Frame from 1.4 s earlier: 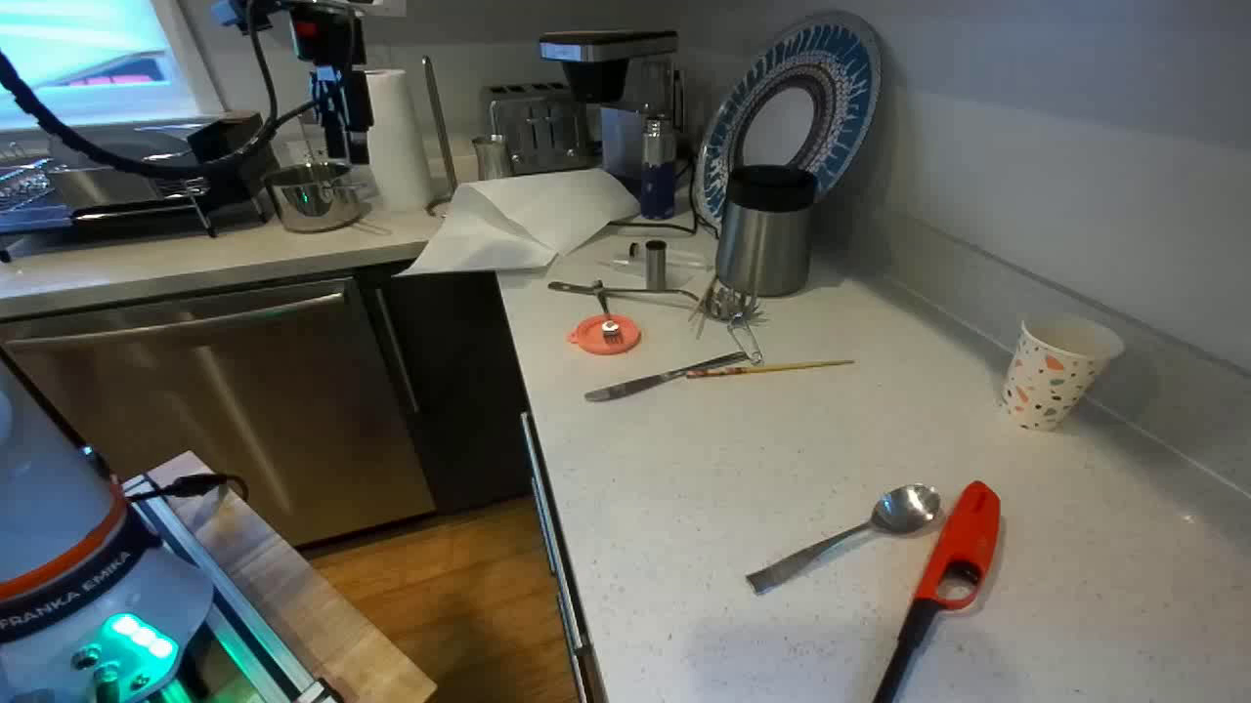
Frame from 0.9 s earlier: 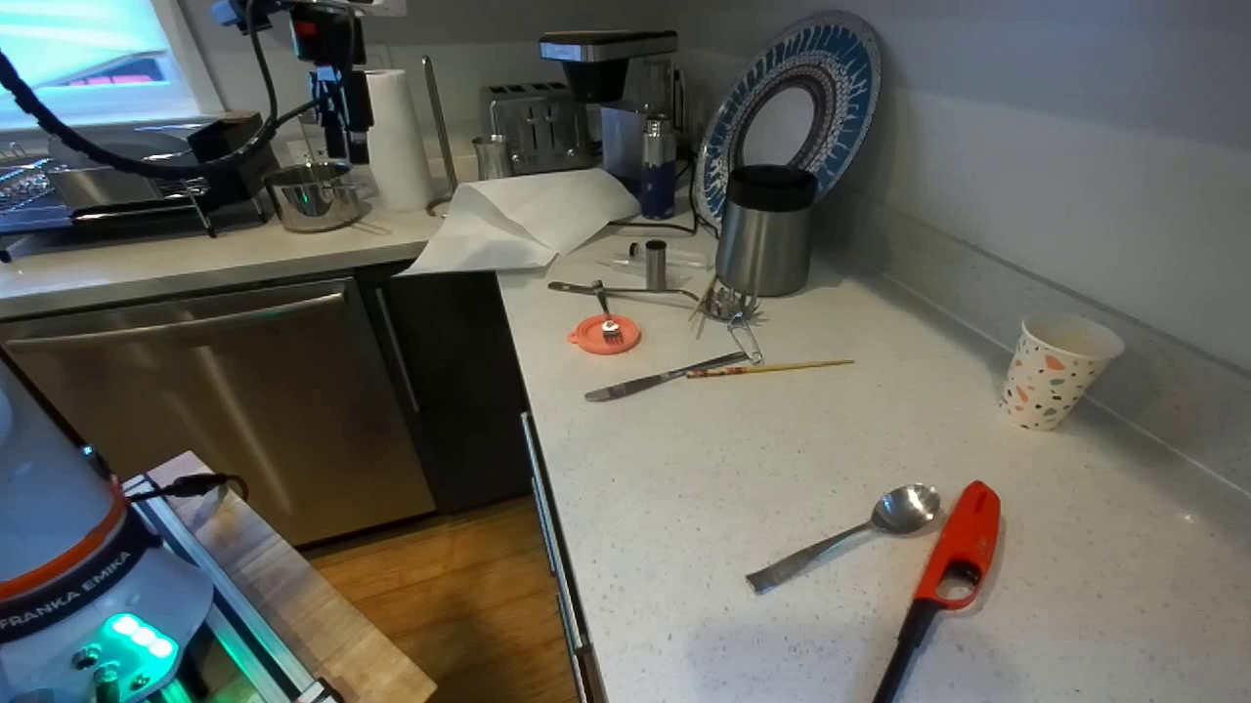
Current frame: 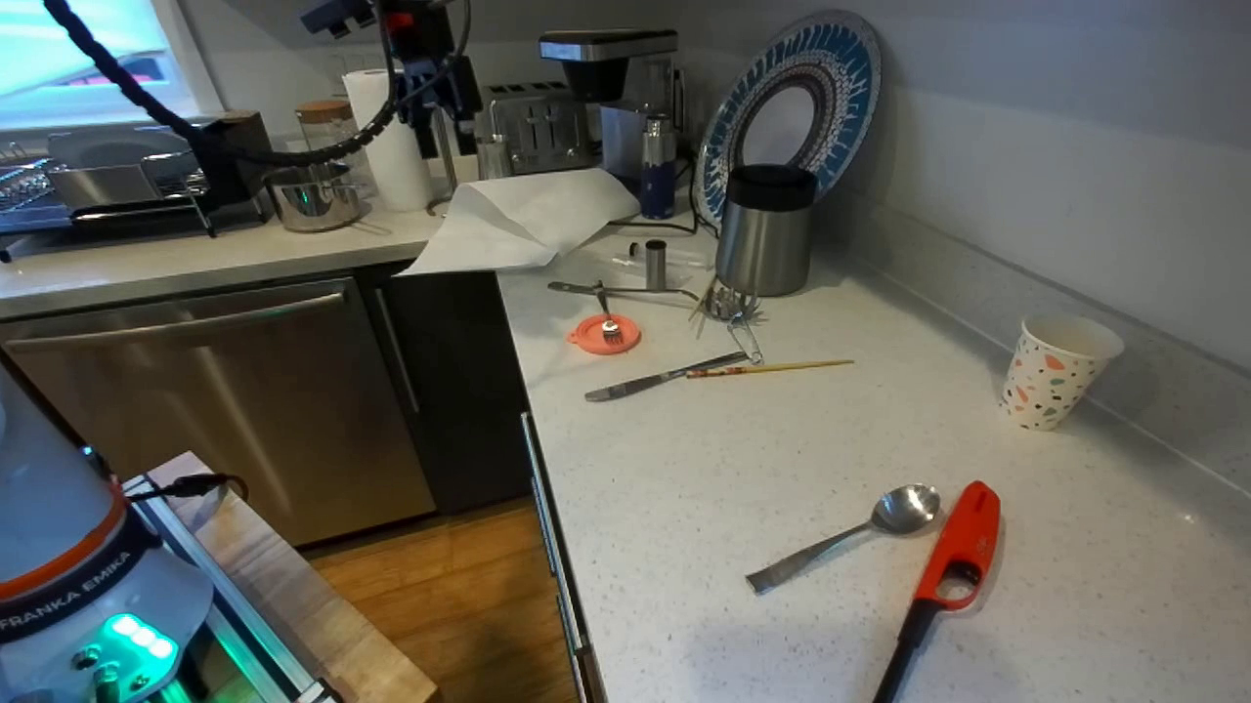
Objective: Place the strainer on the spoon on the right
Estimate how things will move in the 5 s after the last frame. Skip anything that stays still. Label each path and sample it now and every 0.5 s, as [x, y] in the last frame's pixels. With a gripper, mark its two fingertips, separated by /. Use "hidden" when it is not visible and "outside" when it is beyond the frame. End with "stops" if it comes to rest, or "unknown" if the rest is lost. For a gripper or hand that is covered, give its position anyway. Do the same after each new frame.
gripper: [471, 155]/[434, 159] [541, 165]/[501, 160] [599, 199]/[549, 182] [657, 248]/[600, 231] [671, 257]/[615, 238] [675, 253]/[617, 236] [712, 258]/[648, 246] [738, 286]/[673, 277] [761, 303]/[694, 296] [756, 298]/[690, 293] [755, 305]/[694, 305]

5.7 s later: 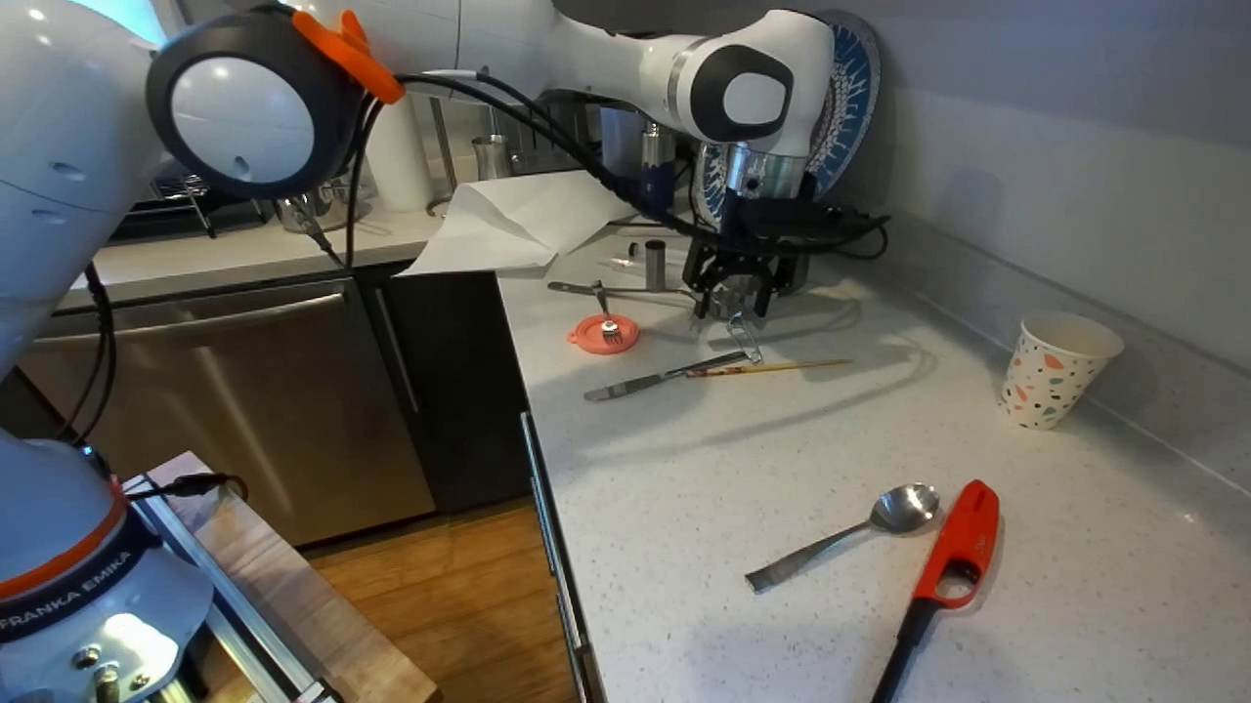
small metal strainer: [735, 318] [736, 319] [737, 320] [740, 319] [746, 316] [747, 312] [756, 325] [769, 347] [786, 360] [834, 377] [853, 397]
gripper: [758, 316]/[703, 318] [748, 321]/[719, 322] [753, 324]/[725, 325] [741, 327]/[739, 327] [752, 319]/[750, 319] [751, 314]/[749, 314] [761, 330]/[759, 330] [769, 350]/[767, 350] [779, 367]/[777, 366] [822, 382]/[819, 380] [863, 420]/[861, 418]

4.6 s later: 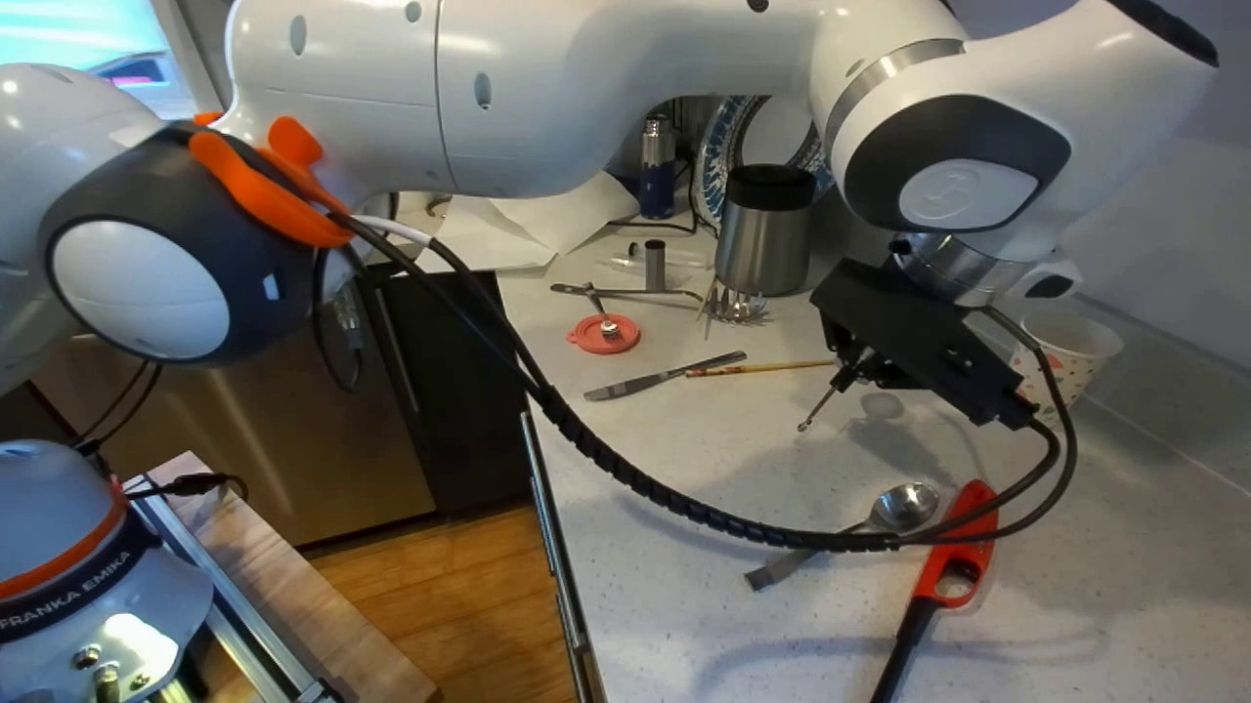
small metal strainer: [844, 381] [855, 402] [864, 415] [876, 436] [902, 486] [919, 505] [937, 520] [942, 540] [939, 553] [937, 566] [925, 561]
gripper: [838, 389]/[836, 387] [862, 422]/[859, 419] [861, 422]/[858, 420] [874, 436]/[872, 434] [908, 490]/[905, 487] [925, 511]/[921, 508] [941, 523]/[937, 520] [944, 543]/[940, 541] [948, 560]/[944, 558] [940, 564]/[936, 562] [926, 566]/[914, 563]

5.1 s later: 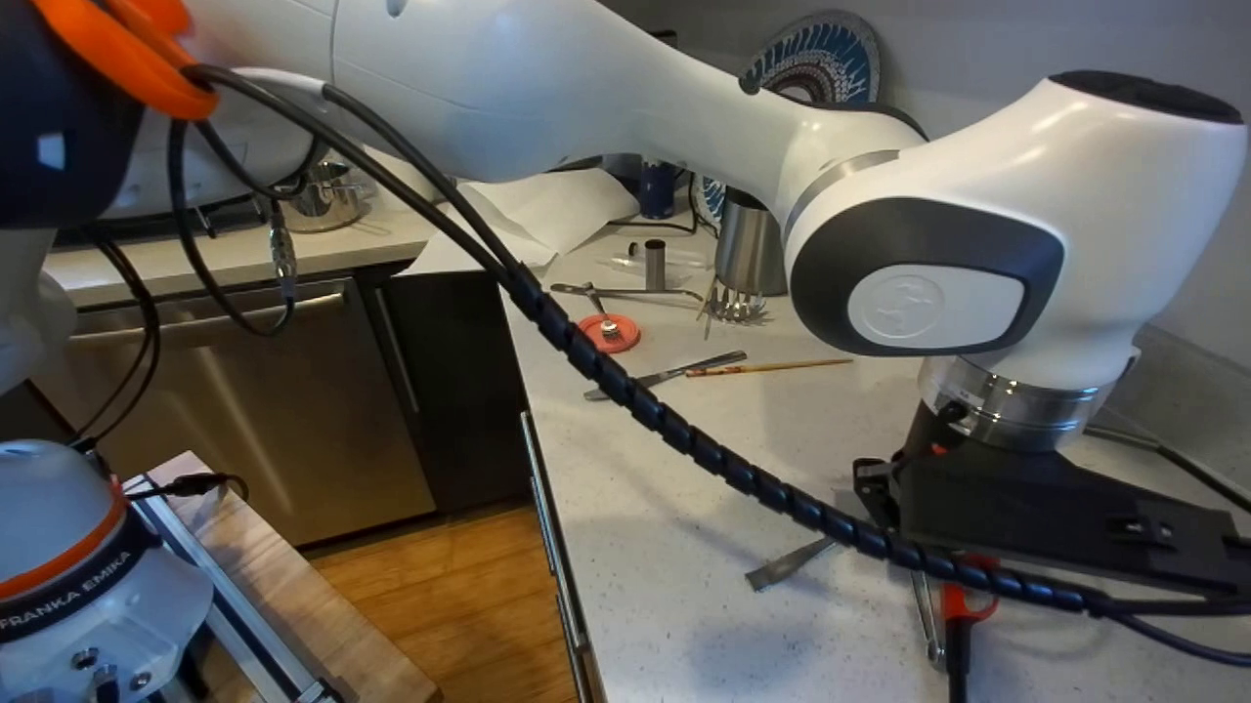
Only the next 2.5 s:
gripper: [928, 566]/[907, 562] [944, 568]/[858, 550] [914, 565]/[801, 530] [861, 529]/[754, 467] [789, 467]/[712, 394] [756, 463]/[701, 396]

